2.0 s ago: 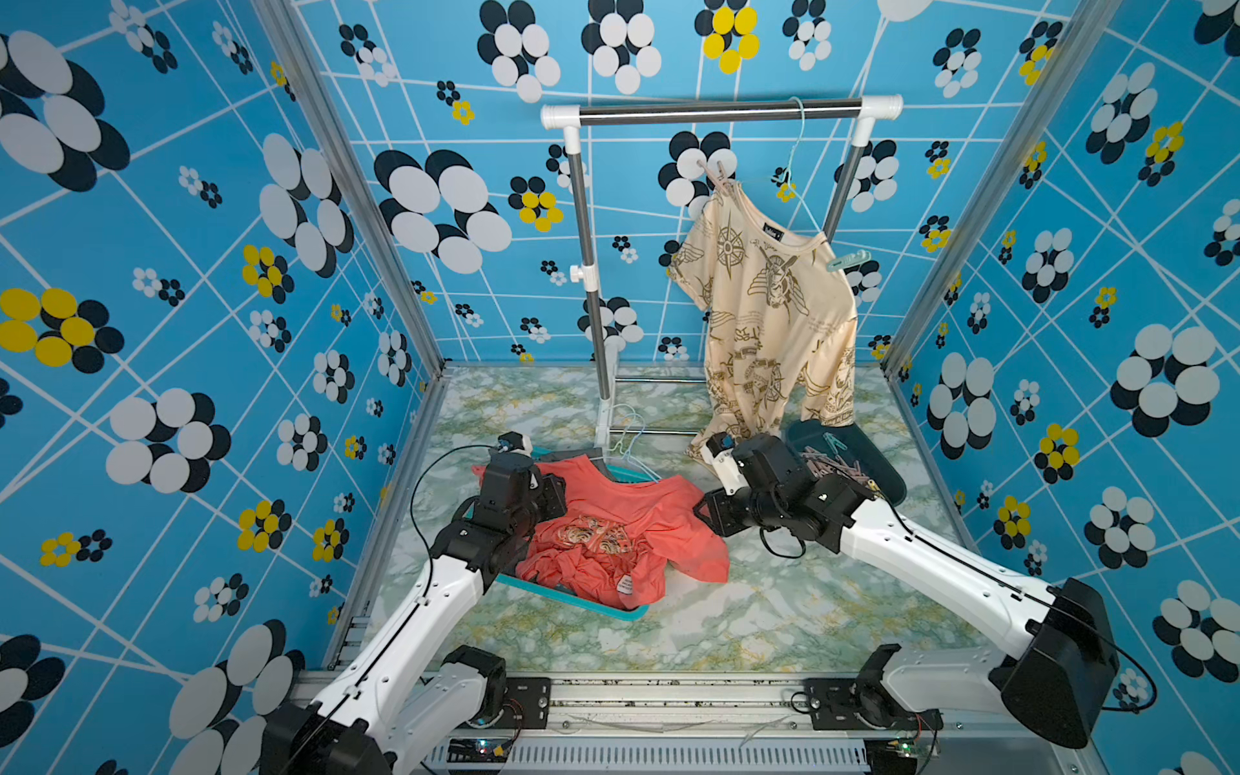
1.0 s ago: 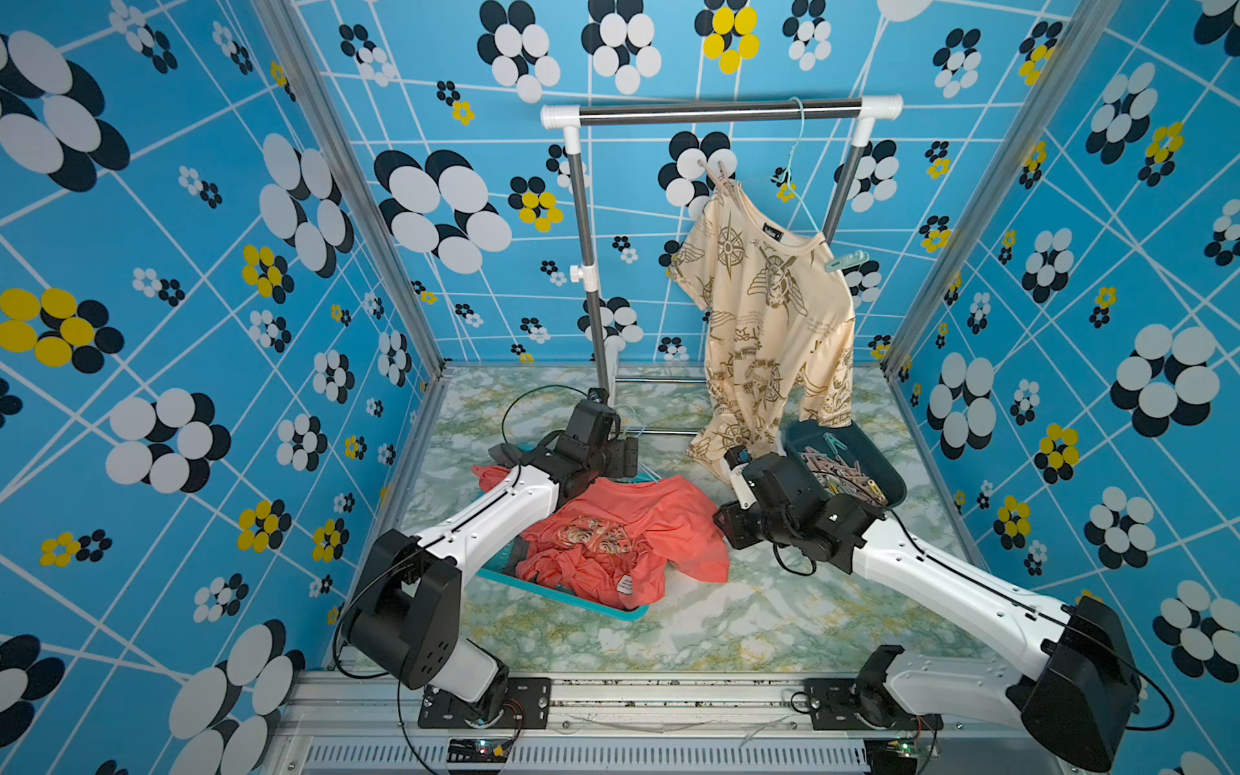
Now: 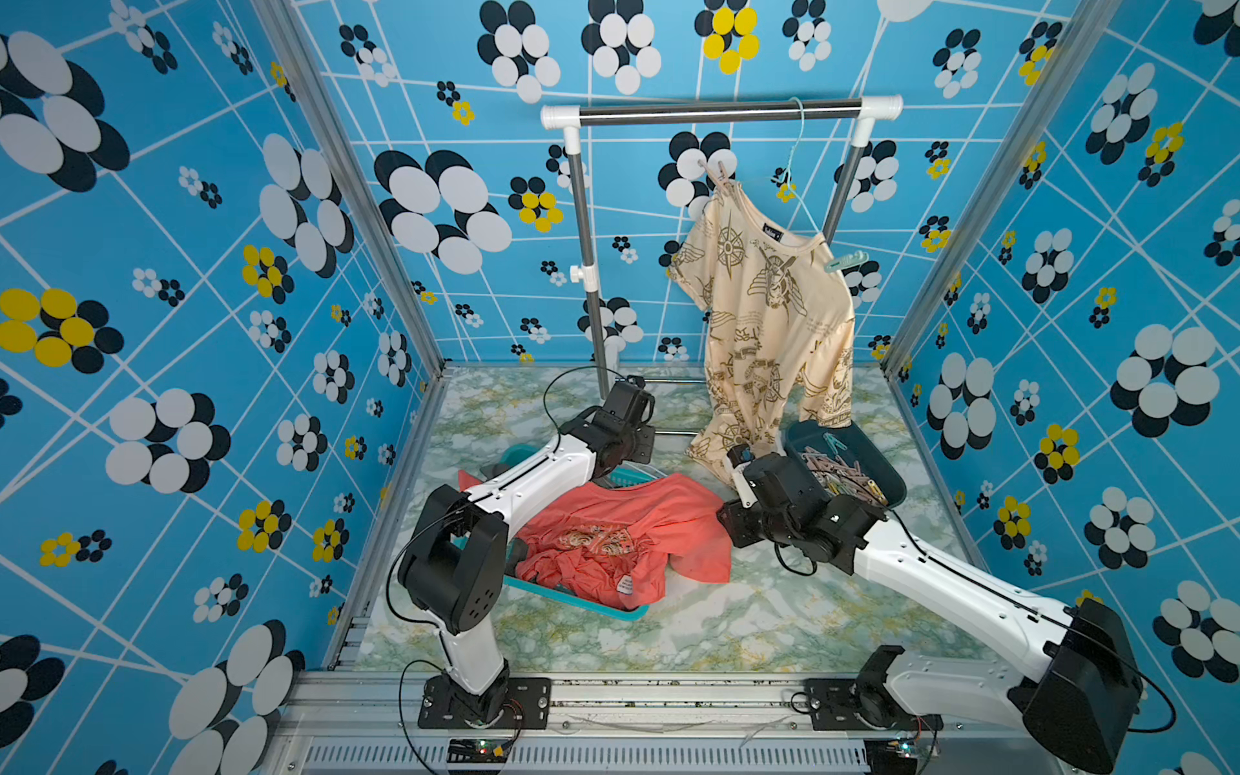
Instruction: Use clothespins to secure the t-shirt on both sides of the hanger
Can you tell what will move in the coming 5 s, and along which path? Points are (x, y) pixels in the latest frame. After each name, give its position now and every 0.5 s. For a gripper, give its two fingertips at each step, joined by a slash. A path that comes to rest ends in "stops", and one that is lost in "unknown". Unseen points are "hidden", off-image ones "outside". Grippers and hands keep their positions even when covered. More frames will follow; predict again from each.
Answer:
light blue wire hanger: (610, 477) (577, 457) (554, 467) (569, 485) (577, 492) stops
robot's left gripper: (636, 437)/(639, 438) (582, 400)/(585, 400) (545, 432)/(548, 433) (546, 447)/(549, 447) (555, 455)/(558, 455) stops
robot's right gripper: (718, 515)/(733, 510) (744, 490)/(761, 486) (842, 483)/(856, 488) (854, 484)/(865, 490) (826, 460)/(841, 468) (808, 453)/(815, 459) (820, 444)/(820, 444) (811, 461)/(827, 472) (810, 467)/(812, 468) (828, 448)/(832, 450) (790, 496)/(794, 497)

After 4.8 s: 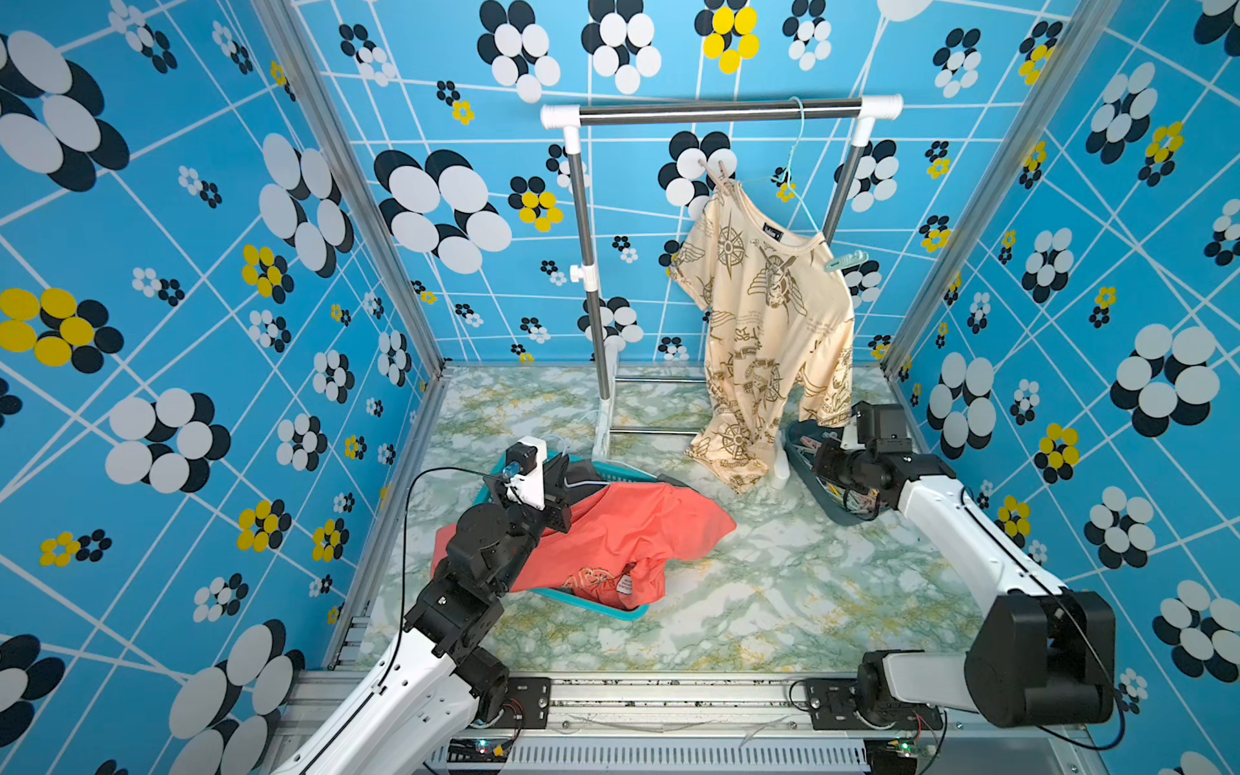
pink clothespin: hidden hidden (787, 566) (798, 566) (800, 566) (794, 564) (780, 536) (730, 516) (682, 500) (677, 484) (690, 481)
robot's left gripper: (564, 456)/(567, 457) (562, 457)/(565, 458) (557, 456)/(561, 456) (557, 456)/(560, 456) (558, 456)/(561, 456) (560, 456)/(563, 457) (560, 456)/(563, 457) (561, 455)/(565, 456) (569, 443)/(573, 444) (590, 441)/(593, 442) (591, 436)/(594, 438)
robot's right gripper: (814, 462)/(818, 464) (788, 555)/(792, 555) (780, 545)/(800, 548) (783, 541)/(803, 546) (785, 555)/(807, 562) (793, 551)/(799, 553) (782, 520)/(786, 522) (724, 494)/(728, 494) (679, 486)/(682, 484) (675, 474)/(677, 471) (689, 475)/(690, 472)

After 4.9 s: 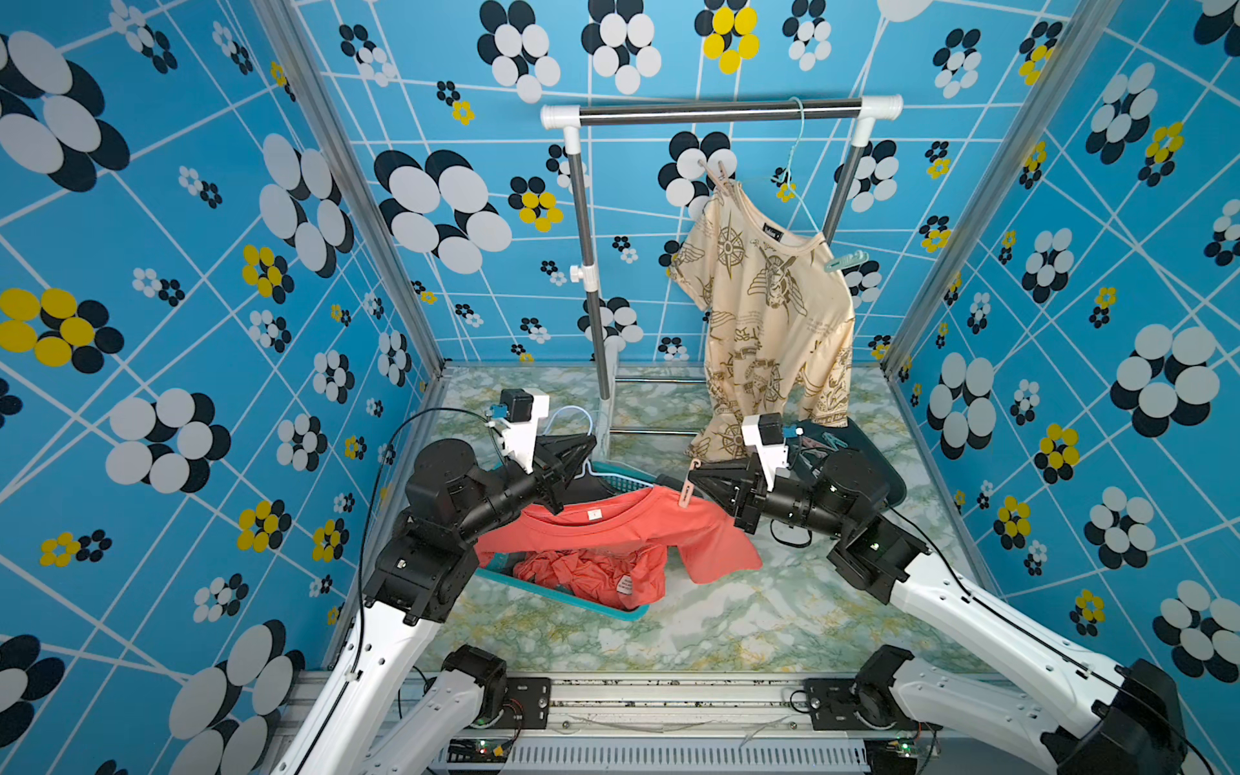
coral red t-shirt: (597, 541) (597, 536) (592, 527) (582, 517) (564, 507) (525, 478) (494, 441) (524, 490) (541, 513) stops
light blue wire hanger: (587, 482) (583, 476) (567, 466) (536, 455) (499, 438) (450, 387) (404, 332) (490, 407) (530, 440) (519, 441) (506, 449)
pink clothespin: (690, 482) (688, 477) (670, 451) (626, 421) (569, 389) (502, 315) (455, 241) (539, 348) (580, 395) (563, 394) (540, 398)
robot's left gripper: (592, 437)/(595, 439) (585, 428)/(587, 430) (569, 417)/(571, 418) (513, 406)/(516, 406) (471, 413)/(475, 412) (413, 350)/(417, 348) (298, 272)/(302, 269) (492, 400)/(495, 398) (505, 411)/(508, 410) (496, 418)/(499, 417) (486, 417)/(490, 416)
robot's right gripper: (689, 474)/(691, 471) (688, 480)/(689, 476) (675, 480)/(683, 460) (706, 459)/(728, 447) (723, 471)/(752, 464) (726, 479)/(756, 473) (737, 480)/(769, 474) (749, 484)/(783, 479) (802, 479)/(831, 486) (838, 482)/(861, 493) (846, 467)/(864, 473)

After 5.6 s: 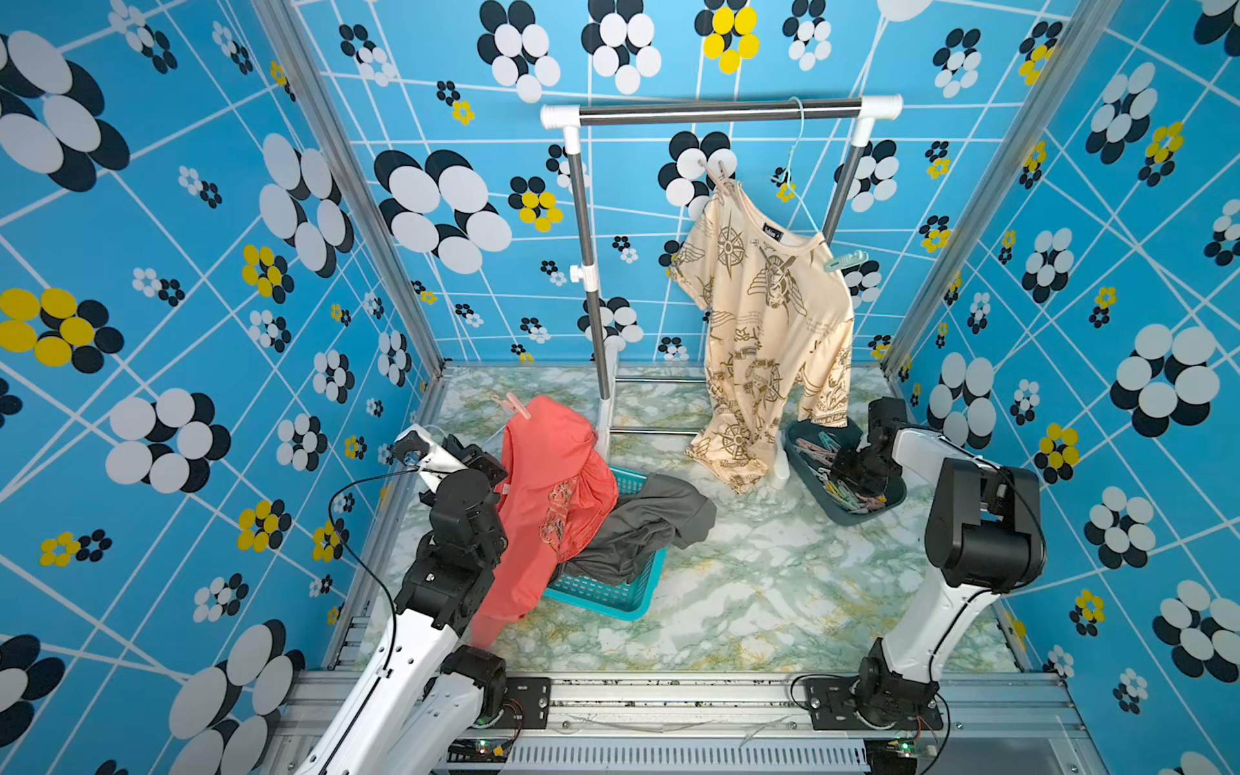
grey clothespin: (845, 479) (845, 479) (845, 479) hidden hidden hidden hidden (763, 573) (761, 571) (755, 549) hidden
robot's right gripper: (831, 476)/(848, 486) (826, 472)/(845, 482) (828, 479)/(838, 485) (840, 472)/(844, 474) (817, 495)/(821, 496) (747, 564)/(752, 565) (764, 567)/(787, 571) (758, 566)/(781, 570) (753, 556)/(764, 558) (754, 534)/(758, 535) (660, 495)/(663, 494)

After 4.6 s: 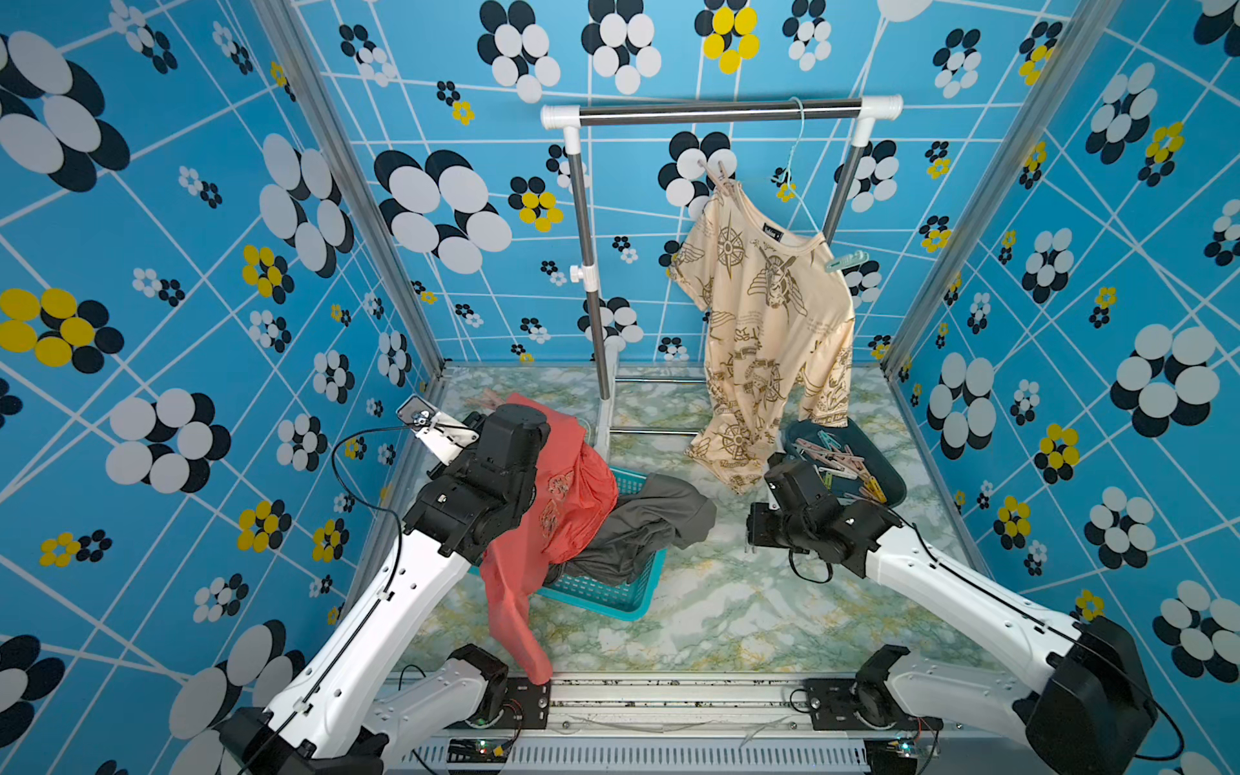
coral red t-shirt: (537, 517) (539, 515) (539, 514) (539, 508) (540, 502) (542, 498) (541, 498) (542, 500) (527, 519) (544, 521) (575, 533)
light blue wire hanger: (490, 455) (498, 455) (498, 451) (500, 447) (500, 443) (502, 438) (502, 440) (504, 436) (525, 448) (566, 467) (575, 480)
pink clothespin: (492, 401) (504, 395) (508, 386) (510, 380) (511, 373) (517, 363) (517, 368) (533, 362) (597, 389) (672, 451) (694, 484)
grey clothespin: (754, 544) hidden hidden hidden hidden hidden hidden hidden hidden (430, 413) (434, 405)
robot's left gripper: (443, 428)/(446, 425) (459, 419)/(462, 416) (460, 409)/(462, 407) (462, 406)/(464, 403) (463, 407)/(466, 404) (464, 408)/(467, 405) (470, 407)/(473, 405) (469, 399)/(472, 397) (506, 396)/(510, 396) (565, 420)/(567, 422) (579, 434)/(580, 436)
robot's right gripper: (748, 522)/(752, 523) (634, 502)/(636, 501) (538, 525)/(539, 523) (510, 532)/(511, 530) (511, 524)/(512, 523) (502, 529)/(504, 528) (490, 546)/(518, 521) (519, 587)/(541, 546) (647, 502)/(667, 480) (703, 486)/(722, 465) (690, 511)/(700, 492)

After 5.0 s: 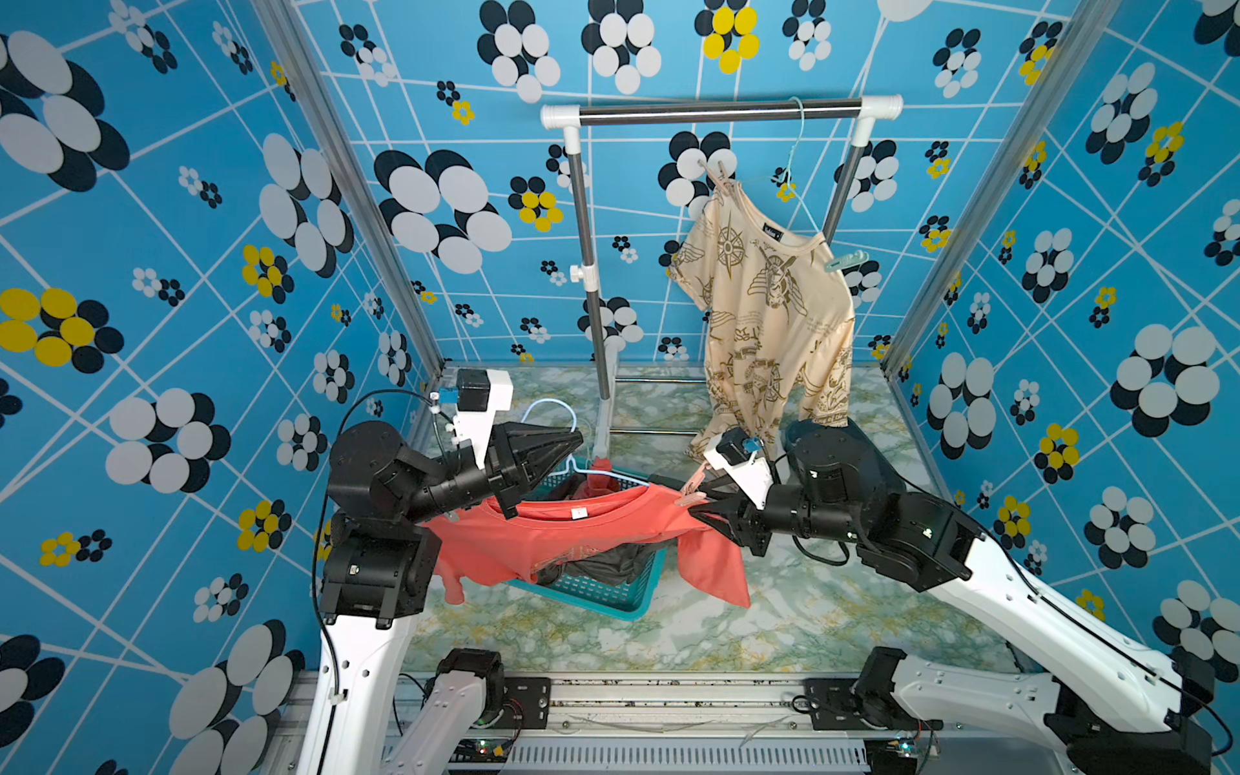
coral red t-shirt: (575, 533) (585, 533) (613, 505) (639, 465) (670, 422) (704, 384) (719, 368) (725, 363) (728, 362) (742, 358) (751, 346)
light blue wire hanger: (575, 480) (579, 479) (621, 427) (655, 364) (690, 303) (729, 249) (748, 231) (757, 226) (761, 223) (782, 220) (776, 220)
pink clothespin: (694, 484) (699, 486) (727, 453) (761, 410) (800, 369) (839, 334) (861, 322) (871, 319) (875, 318) (897, 321) (895, 329)
grey clothespin: (434, 405) (428, 401) (526, 389) (575, 339) (603, 278) (638, 224) (654, 204) (663, 198) (669, 194) (684, 183) (665, 186)
robot's left gripper: (579, 434)/(580, 436) (579, 430)/(581, 433) (521, 391)/(566, 433) (478, 401)/(536, 421) (520, 441)/(566, 456) (590, 468)/(636, 494) (645, 466)/(688, 497) (674, 480)/(714, 517) (683, 516)/(719, 564) (675, 473)/(717, 504) (712, 398)/(715, 399)
robot's right gripper: (690, 511)/(700, 492) (695, 518)/(695, 517) (710, 491)/(711, 490) (748, 449)/(749, 449) (782, 394)/(783, 394) (815, 367)/(816, 366) (833, 359)/(834, 358) (838, 355)/(839, 355) (840, 354)/(841, 354) (858, 358)/(859, 358) (850, 367)/(851, 367)

